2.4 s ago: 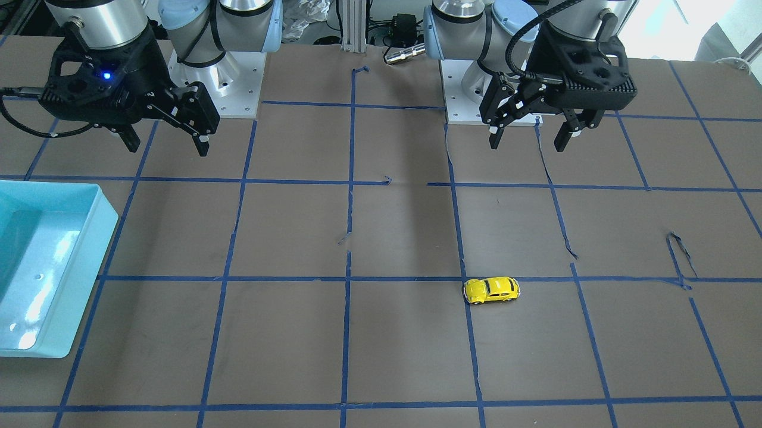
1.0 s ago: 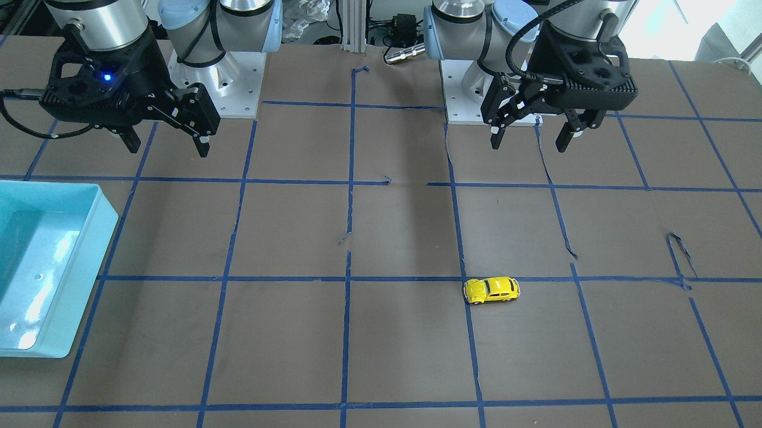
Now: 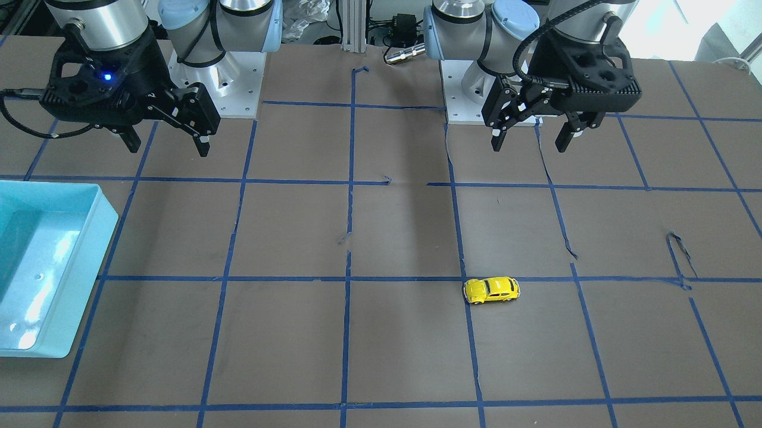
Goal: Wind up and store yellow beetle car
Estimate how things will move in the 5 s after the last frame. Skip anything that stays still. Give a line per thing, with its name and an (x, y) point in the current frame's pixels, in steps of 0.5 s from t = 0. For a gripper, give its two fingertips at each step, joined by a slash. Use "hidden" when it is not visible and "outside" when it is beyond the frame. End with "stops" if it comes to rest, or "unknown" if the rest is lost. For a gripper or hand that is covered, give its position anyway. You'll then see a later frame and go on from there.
robot's left gripper: (555, 148)/(497, 148) (555, 149)/(496, 148) (555, 149)/(496, 148) (555, 149)/(496, 148) (555, 148)/(496, 147) (554, 149)/(496, 148) (554, 149)/(495, 148) (555, 148)/(496, 147) (560, 164)/(504, 154) (547, 216)/(501, 192) (530, 271)/(502, 233)

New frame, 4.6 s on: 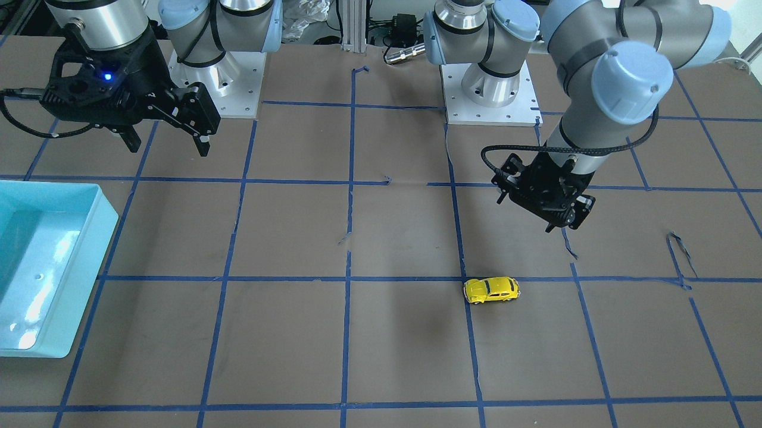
yellow beetle toy car: (492, 290) (492, 290) (492, 290) (492, 290) (492, 290) (492, 290) (493, 290) (495, 289) (496, 289) (515, 290) (527, 290)
robot's left gripper: (545, 226)/(501, 200) (527, 277)/(502, 238) (511, 308)/(502, 266) (499, 310)/(494, 271) (497, 309)/(491, 267) (496, 305)/(489, 267) (495, 304)/(487, 268) (495, 301)/(488, 271) (497, 296)/(493, 277) (516, 297)/(511, 278) (537, 297)/(532, 279)

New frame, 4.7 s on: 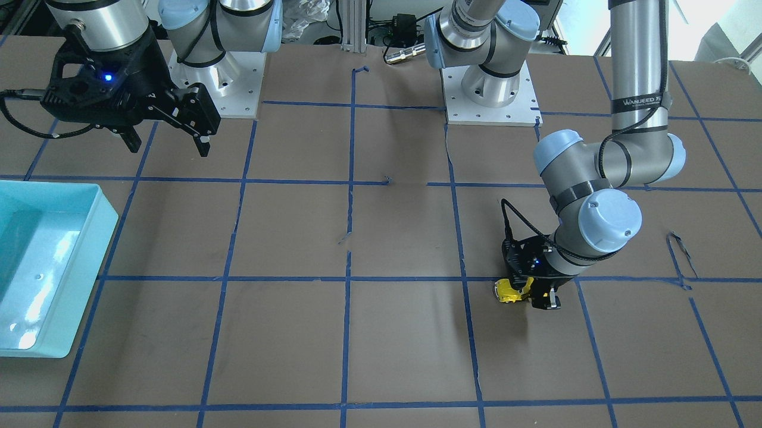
yellow beetle toy car: (523, 290) (531, 290) (539, 289) (547, 289) (550, 288) (551, 288) (472, 286) (365, 282) (334, 280) (303, 279) (273, 278)
robot's left gripper: (525, 298)/(520, 279) (541, 297)/(537, 279) (541, 297)/(537, 279) (548, 298)/(545, 279) (565, 296)/(561, 278) (573, 303)/(565, 268) (574, 305)/(563, 265) (552, 299)/(533, 255) (526, 262)/(483, 225) (518, 204)/(459, 189) (529, 157)/(469, 153)
robot's right gripper: (203, 151)/(140, 148) (203, 151)/(140, 148) (203, 151)/(140, 148) (203, 151)/(140, 148) (203, 151)/(140, 148) (203, 151)/(140, 148) (203, 151)/(140, 148) (203, 151)/(140, 147) (203, 151)/(140, 147) (208, 156)/(146, 153) (256, 185)/(199, 192)

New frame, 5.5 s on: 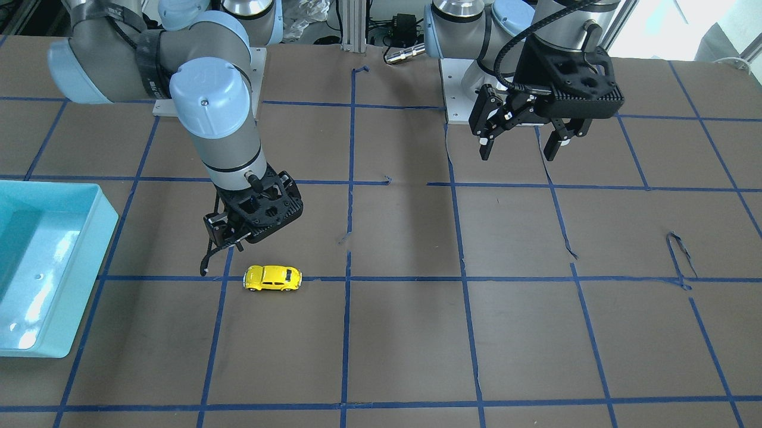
yellow beetle toy car: (273, 278) (273, 278) (273, 278) (272, 279) (271, 280) (260, 280) (226, 280) (172, 277) (81, 269) (6, 263) (22, 263)
robot's left gripper: (544, 158)/(485, 157) (561, 155)/(502, 156) (579, 153)/(519, 154) (583, 154)/(523, 156) stops
robot's right gripper: (284, 218)/(241, 244) (286, 245)/(258, 281) (280, 253)/(268, 293) (280, 256)/(272, 296) (280, 261)/(274, 292) (273, 268)/(270, 288) (221, 265)/(214, 287) (123, 260)/(108, 284) (17, 250)/(0, 274) (3, 251)/outside (33, 255)/(22, 276)

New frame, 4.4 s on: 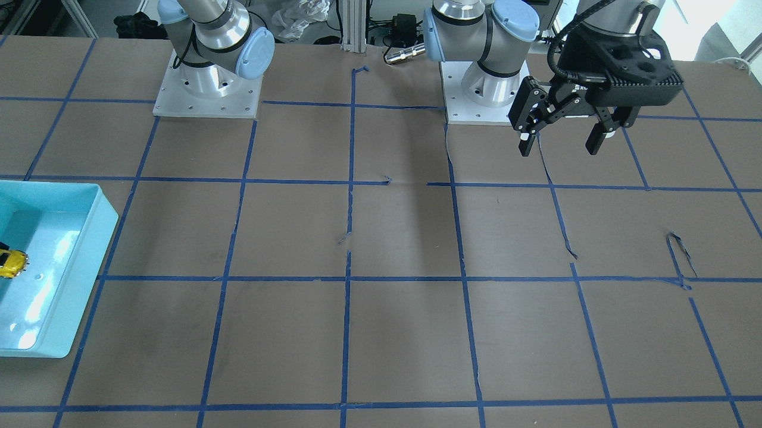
yellow beetle toy car: (4, 263) (19, 263) (35, 263) (43, 265) (42, 268) stops
robot's right gripper: (2, 250)/outside (29, 255)/(17, 276) (48, 254)/(38, 274) (47, 254)/(36, 276) (29, 242)/(8, 279) outside outside (33, 131)/outside (140, 135)/(77, 172) (190, 137)/(121, 156) (192, 148)/(121, 154)

